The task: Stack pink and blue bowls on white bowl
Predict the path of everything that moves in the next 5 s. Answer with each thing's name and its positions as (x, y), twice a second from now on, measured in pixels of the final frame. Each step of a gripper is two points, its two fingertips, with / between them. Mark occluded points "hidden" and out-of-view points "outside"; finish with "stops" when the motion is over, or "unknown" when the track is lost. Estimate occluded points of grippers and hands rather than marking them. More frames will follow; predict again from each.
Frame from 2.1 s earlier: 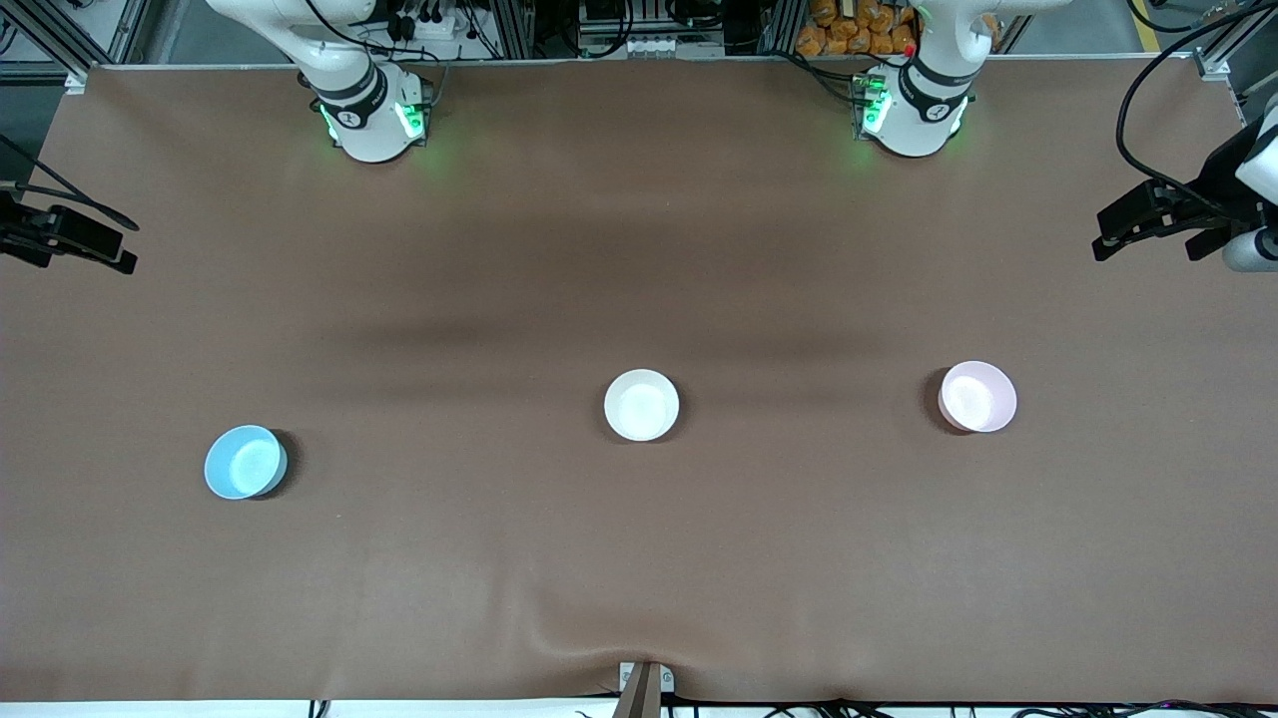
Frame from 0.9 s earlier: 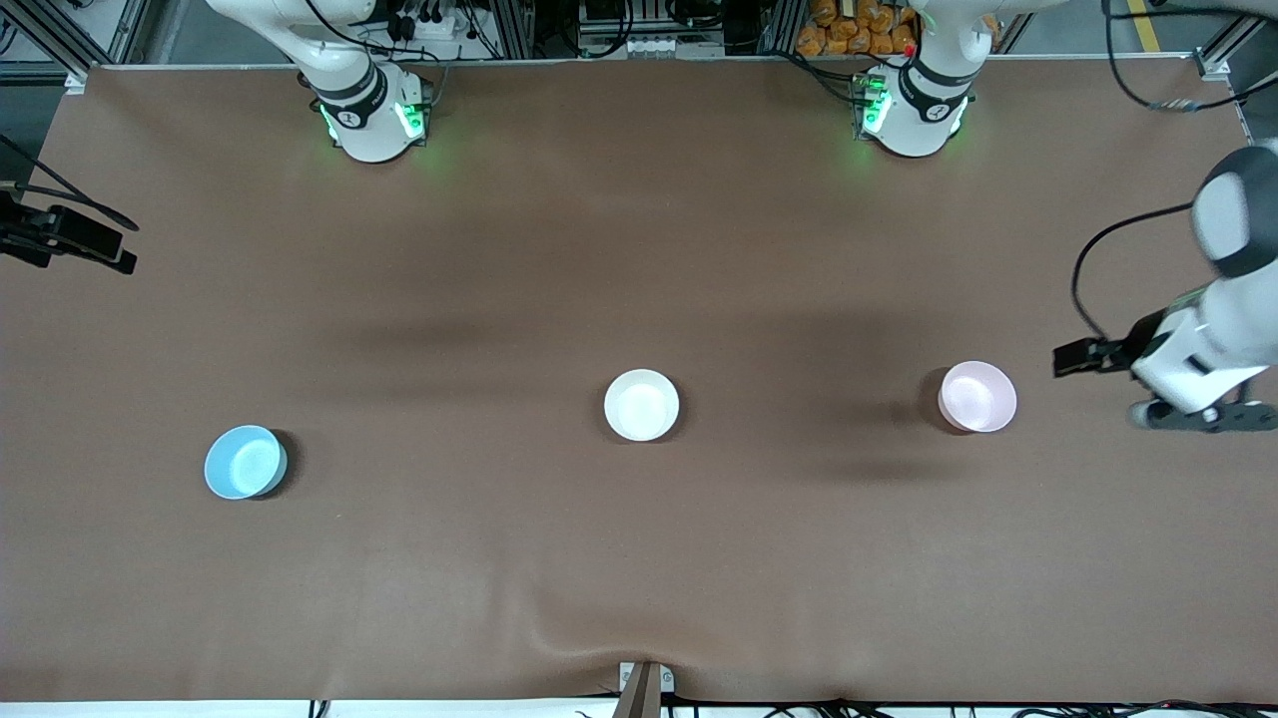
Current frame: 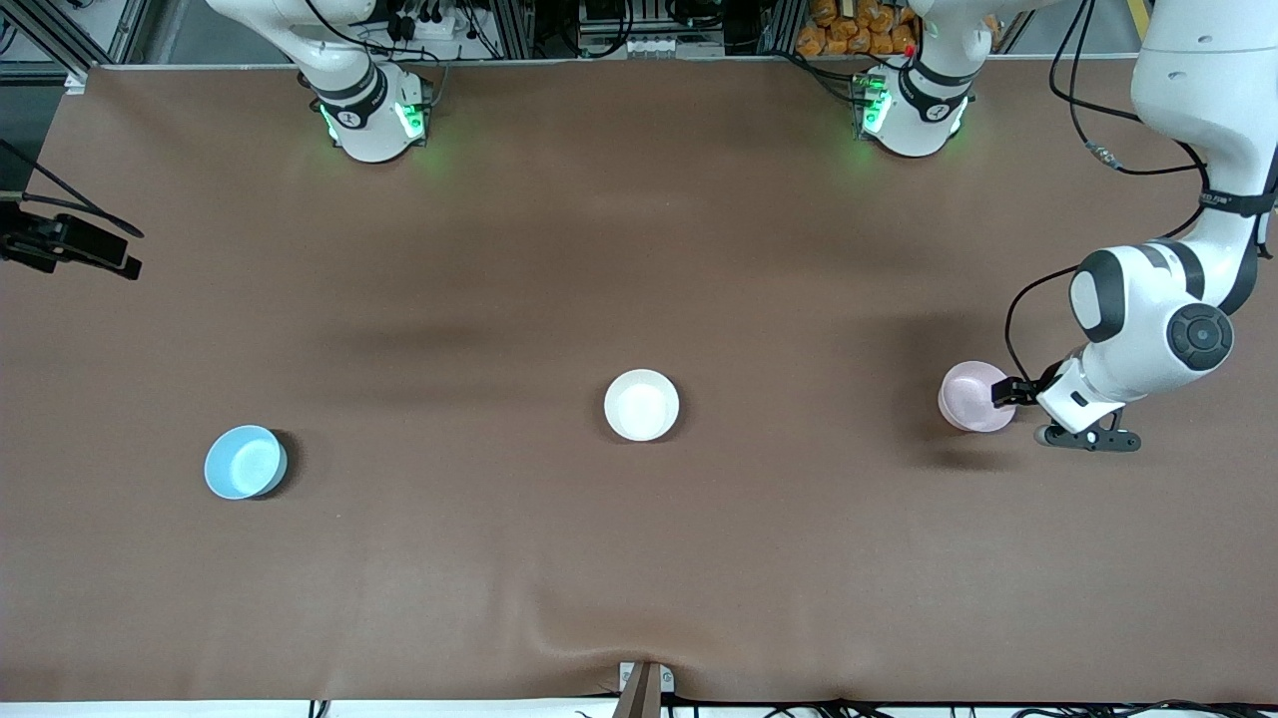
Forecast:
pink bowl: (977, 397) (976, 397) (930, 413) (884, 429) (813, 425) (733, 414) (654, 404) (638, 399) stops
robot's left gripper: (1000, 404)/(1050, 407) (1001, 406)/(1029, 409) (1000, 415)/(1002, 416) (941, 434)/(943, 434) (794, 408)/(796, 408) (703, 389)/(704, 388) (685, 400)/(687, 400) (673, 397)/(674, 397) (674, 400)/(676, 400) (660, 410)/(693, 408) (732, 444)/(789, 437)
robot's right gripper: (59, 265)/(136, 271) (67, 273)/(143, 279) (66, 273)/(142, 280) (68, 275)/(143, 281) (69, 276)/(144, 282) (82, 288)/(156, 294) (118, 339)/(188, 345) (183, 410)/(245, 415) (158, 438)/(224, 440) (143, 462)/(203, 466) (186, 458)/(234, 468)

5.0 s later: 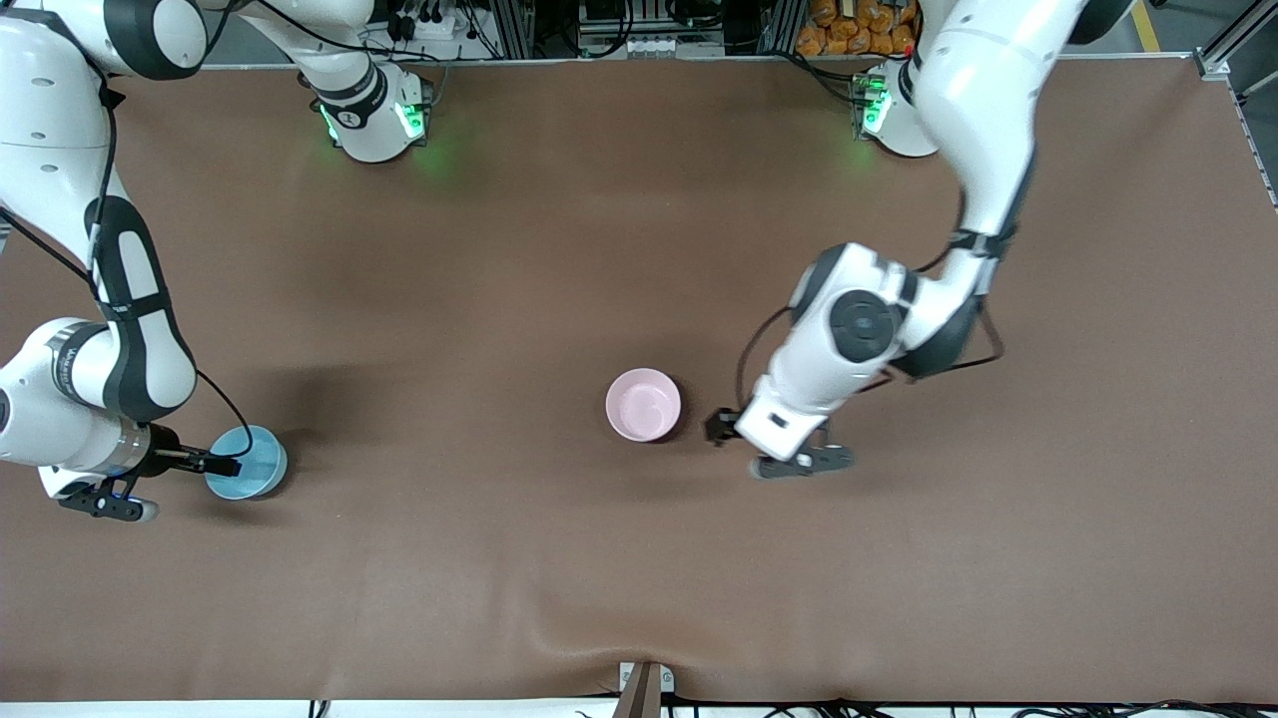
blue bowl: (246, 463) (248, 464) (257, 464) (316, 452) (431, 431) (533, 413) (572, 405) (612, 396) (638, 392) stops
robot's left gripper: (721, 442)/(777, 435) (845, 450)/(907, 441) (986, 384)/(1060, 383) (1063, 291)/(1147, 289) (1105, 208)/(1197, 205) (1110, 244)/(1200, 243) (1120, 249)/(1211, 248) (1119, 250)/(1210, 249) (1118, 251)/(1207, 249) stops
robot's right gripper: (185, 458)/(233, 468) (213, 458)/(229, 462) (220, 456)/(222, 457) (253, 443)/(254, 443) (383, 416)/(384, 416) (521, 389)/(522, 390) (582, 381)/(583, 382) (619, 364)/(620, 365) (610, 372)/(611, 373) (612, 376)/(613, 377) (610, 372)/(623, 380)

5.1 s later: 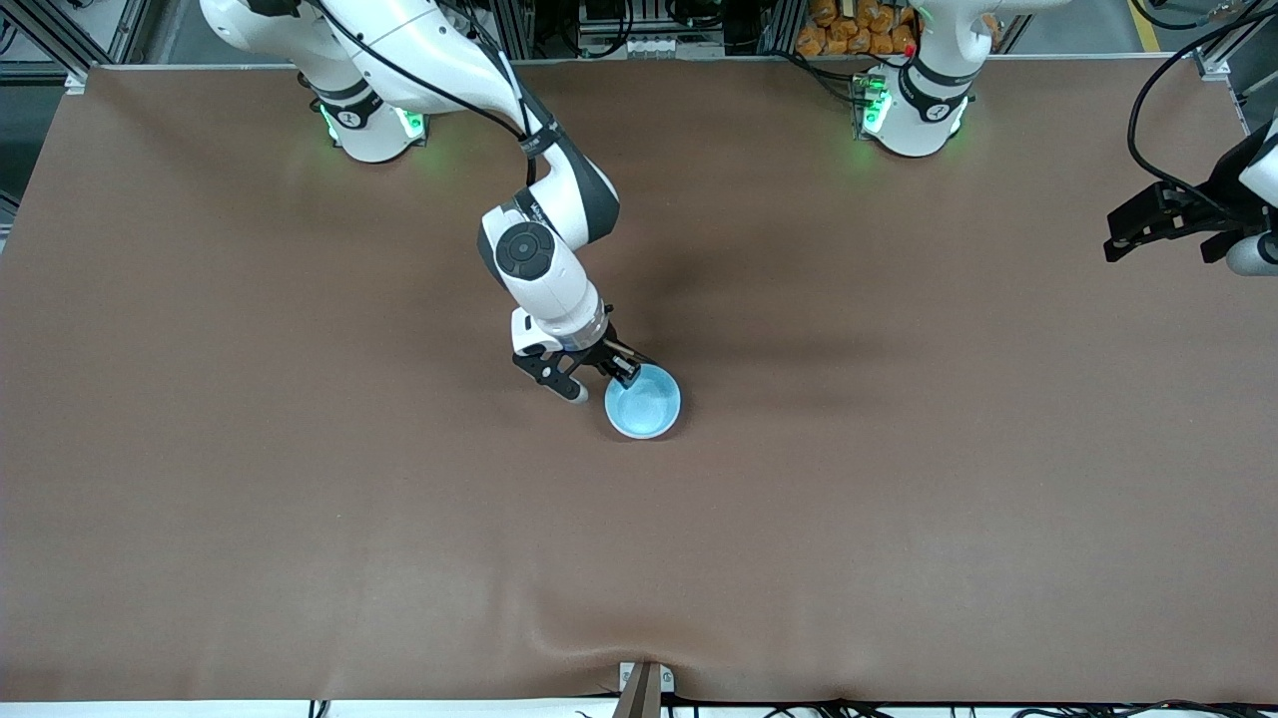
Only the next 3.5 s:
robot's right gripper: (607, 371)/(626, 383) (555, 376)/(596, 404) (430, 385)/(479, 412) (310, 403)/(361, 426) (209, 366)/(268, 383) (146, 312)/(219, 319) (105, 278)/(185, 283) (94, 280)/(174, 284)

